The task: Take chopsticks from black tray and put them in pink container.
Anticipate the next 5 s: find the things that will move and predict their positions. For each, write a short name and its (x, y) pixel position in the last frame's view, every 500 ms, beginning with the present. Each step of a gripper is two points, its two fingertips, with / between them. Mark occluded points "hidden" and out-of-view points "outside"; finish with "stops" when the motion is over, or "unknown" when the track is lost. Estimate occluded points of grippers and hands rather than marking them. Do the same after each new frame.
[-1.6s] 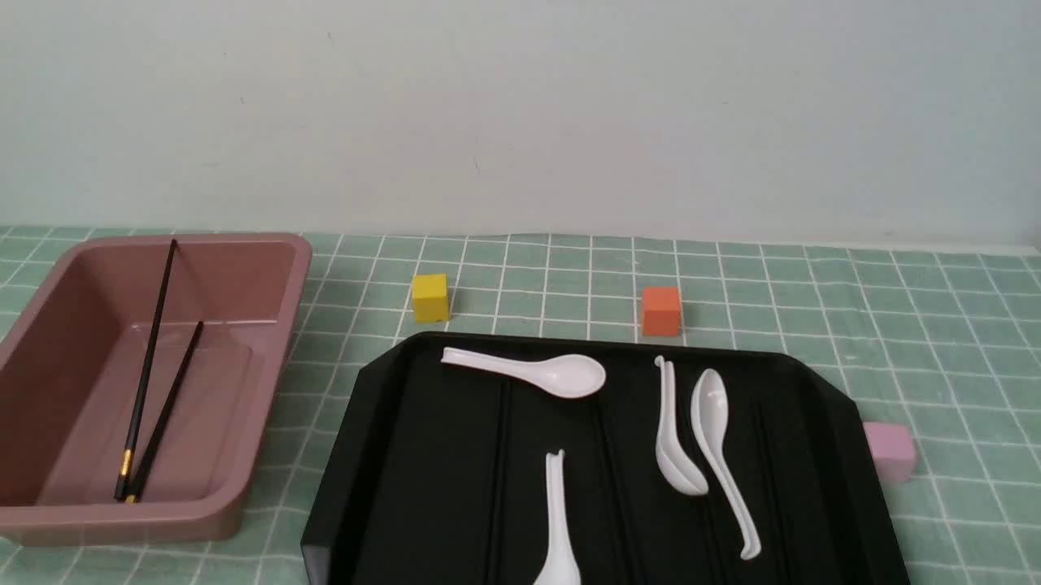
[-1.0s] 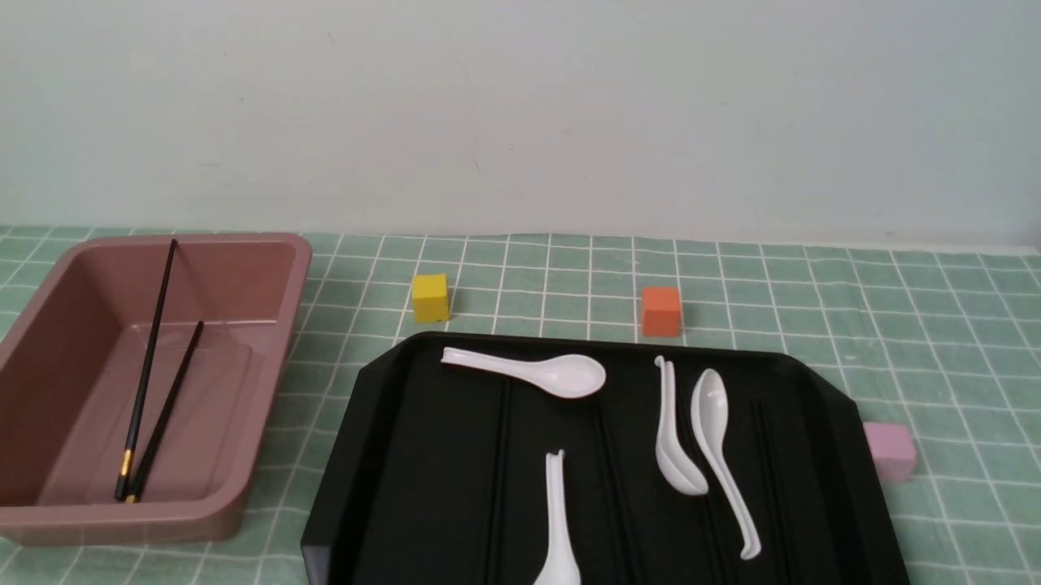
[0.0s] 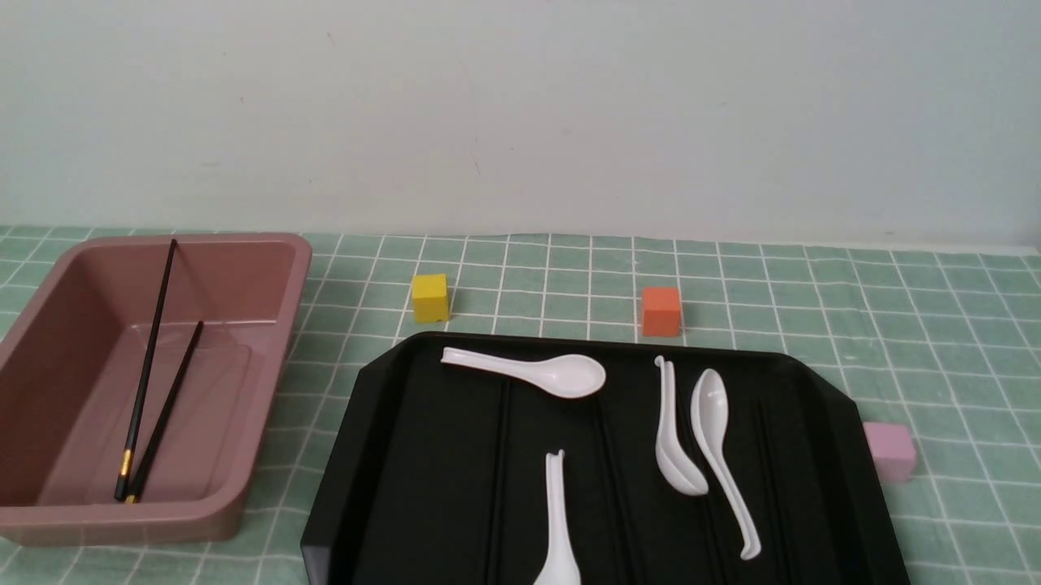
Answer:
black chopstick with gold band: (493, 487) (493, 487) (493, 487) (493, 487) hidden hidden (374, 349) (130, 305) (140, 392) (144, 389) (141, 418)
black chopstick with gold band: (501, 487) (501, 487) (501, 487) (501, 487) hidden hidden (382, 349) (137, 304) (148, 391) (155, 388) (164, 418)
black chopstick with gold band: (146, 369) (146, 369) (146, 369) (146, 369) (146, 369) (146, 369) (146, 369) (151, 369) (183, 360) (240, 330) (256, 331)
black chopstick with gold band: (166, 413) (166, 413) (166, 413) (166, 413) (166, 413) (166, 413) (166, 413) (167, 413) (183, 418) (229, 434) (233, 434)
robot's left gripper: outside (19, 490)/(19, 489) outside outside (477, 574)/(521, 568) (487, 568)/(502, 566) (431, 454)/(450, 450) (95, 348)/(115, 340) (141, 456)/(158, 449) (133, 393)/(151, 384) (186, 354)/(198, 349)

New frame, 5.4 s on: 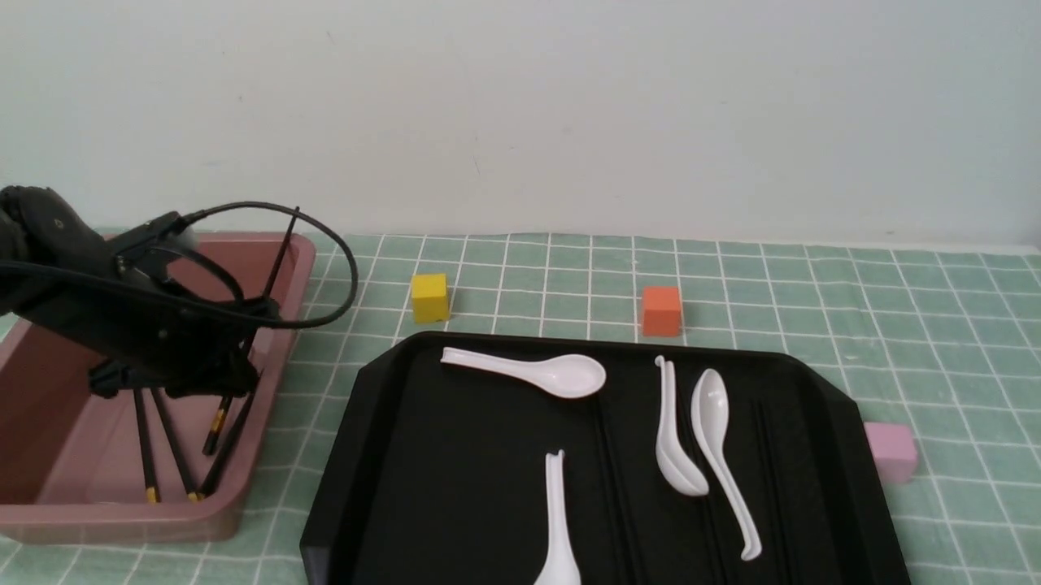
black chopstick with gold band: (252, 330) (230, 329) (179, 325) (179, 325) (176, 340) (176, 375) (210, 408) stops
robot's left gripper: (248, 384)/(254, 381) (226, 382)/(226, 382) (86, 354)/(86, 354) (160, 322)/(194, 303) (188, 371)/(194, 368) (191, 405)/(201, 397) (83, 342)/(103, 333) outside outside outside outside

